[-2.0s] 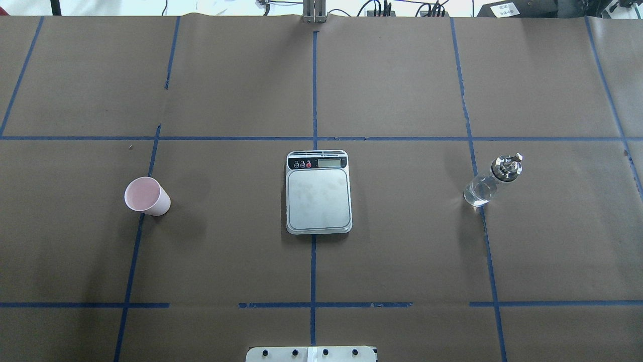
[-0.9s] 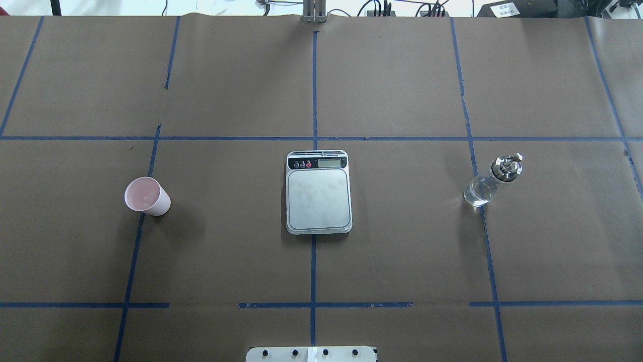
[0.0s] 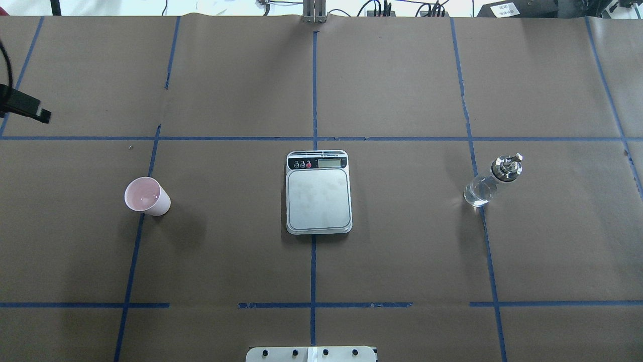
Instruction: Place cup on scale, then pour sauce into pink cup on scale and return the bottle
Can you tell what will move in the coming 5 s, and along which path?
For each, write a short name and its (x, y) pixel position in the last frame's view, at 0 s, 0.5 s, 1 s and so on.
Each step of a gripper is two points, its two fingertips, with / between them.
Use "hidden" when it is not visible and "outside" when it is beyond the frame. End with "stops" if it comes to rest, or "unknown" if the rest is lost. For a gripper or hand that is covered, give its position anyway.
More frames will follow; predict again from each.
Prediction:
pink cup: (148, 196) (148, 196) (148, 196) (148, 196) (148, 196) (149, 196) (151, 197) (165, 192) (204, 178) (256, 170) (306, 170)
robot's left gripper: (4, 112)/(45, 118) (73, 158)/(115, 150) (100, 184)/(140, 172) (98, 196)/(138, 185) (102, 206)/(141, 196) (115, 209)/(144, 200) (133, 204)/(138, 203) (138, 204)/(139, 204) (179, 186)/(181, 186) (242, 182)/(244, 181) (291, 178)/(292, 177)

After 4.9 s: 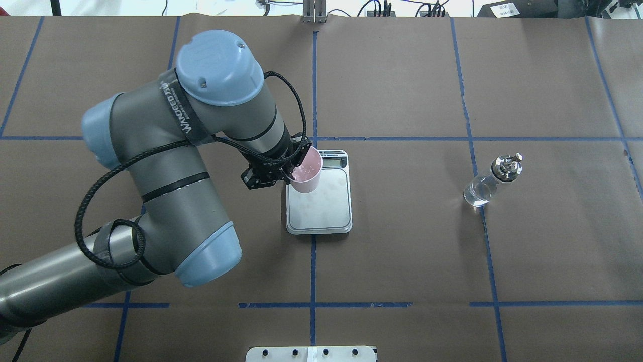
pink cup: (304, 169) (317, 176) (318, 183) stops
robot's left gripper: (286, 180)/(287, 179) (303, 184)/(304, 183) (303, 194)/(305, 193) (303, 195)/(304, 194) (302, 195)/(306, 193) (291, 199)/(318, 177) (277, 189)/(314, 162) (218, 171)/(262, 144) (140, 143)/(190, 124) (65, 119)/(120, 110) (13, 106)/(71, 106)
robot's right gripper: outside outside outside outside outside outside outside outside (610, 141)/outside (547, 162)/(594, 171) (530, 183)/(574, 184)

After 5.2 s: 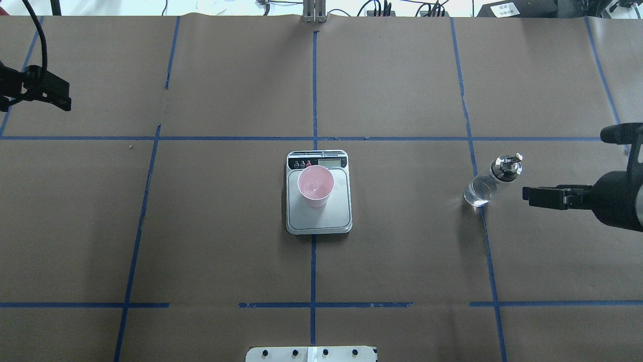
robot's left gripper: (9, 105)/(67, 105) (7, 106)/(64, 106) outside outside outside outside outside outside stops
robot's right gripper: (525, 193)/(570, 191) (524, 204)/(566, 197) (517, 203)/(559, 196) (501, 201)/(542, 195) (488, 198)/(527, 193) (479, 198)/(518, 193) (474, 198)/(512, 193) (472, 196)/(510, 190) (464, 187)/(501, 181) (466, 182)/(503, 177) (466, 179)/(504, 174)

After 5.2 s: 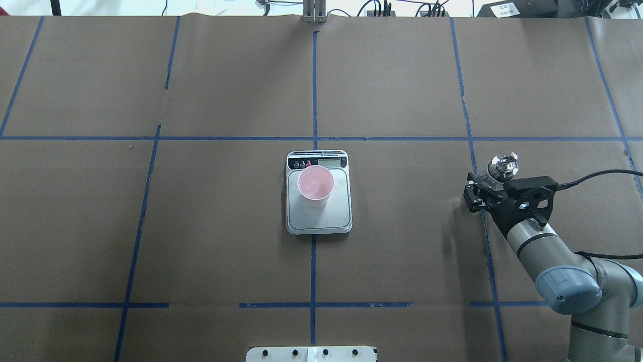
clear glass bottle with metal spout: (490, 181) (494, 168) (485, 142) (469, 124) (446, 124) (423, 123) (401, 131) (397, 135) (399, 133) (396, 133) (392, 133)
robot's right gripper: (468, 176)/(501, 172) (474, 163)/(501, 160) (472, 138)/(501, 134) (446, 117)/(478, 110) (426, 105)/(458, 93) (412, 109)/(442, 92) (389, 132)/(414, 116) (390, 135)/(410, 118) (397, 128)/(407, 110) (394, 130)/(400, 113) (389, 131)/(392, 115)

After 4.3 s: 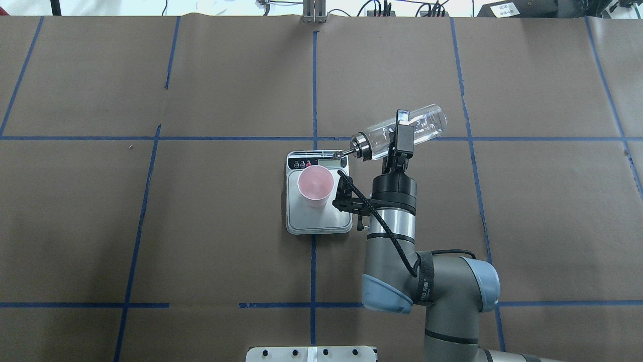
clear glass bottle with metal spout: (397, 133) (393, 133) (391, 133) (393, 130) (398, 128) (399, 126) (397, 124) (397, 127) (395, 132) (390, 137) (382, 141)
robot's right gripper: (395, 129)/(402, 112) (389, 131)/(393, 115) (391, 128)/(391, 113) (394, 123)/(390, 110) (400, 121)/(393, 108) (402, 118)/(391, 107) (401, 116)/(388, 104) (398, 120)/(392, 107) (396, 125)/(395, 111) (388, 132)/(393, 117) (376, 137)/(389, 121)

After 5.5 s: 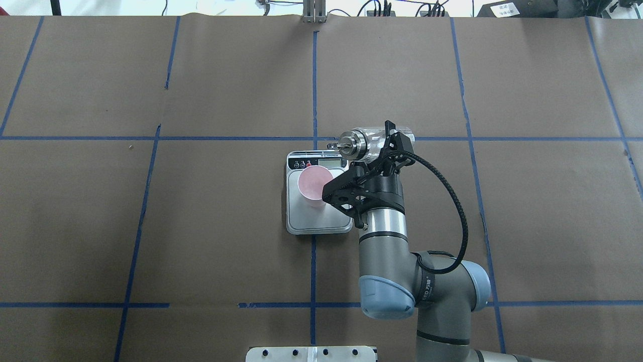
clear glass bottle with metal spout: (374, 143) (388, 141) (409, 132) (436, 122) (463, 130) (481, 142) (487, 147) (493, 152) (493, 155) stops
robot's right gripper: (366, 139)/(388, 124) (369, 138)/(398, 125) (392, 137)/(423, 128) (420, 120)/(452, 115) (445, 124)/(474, 128) (465, 135)/(493, 141) (478, 141)/(506, 146) (480, 145)/(508, 150) (476, 150)/(504, 154) stops

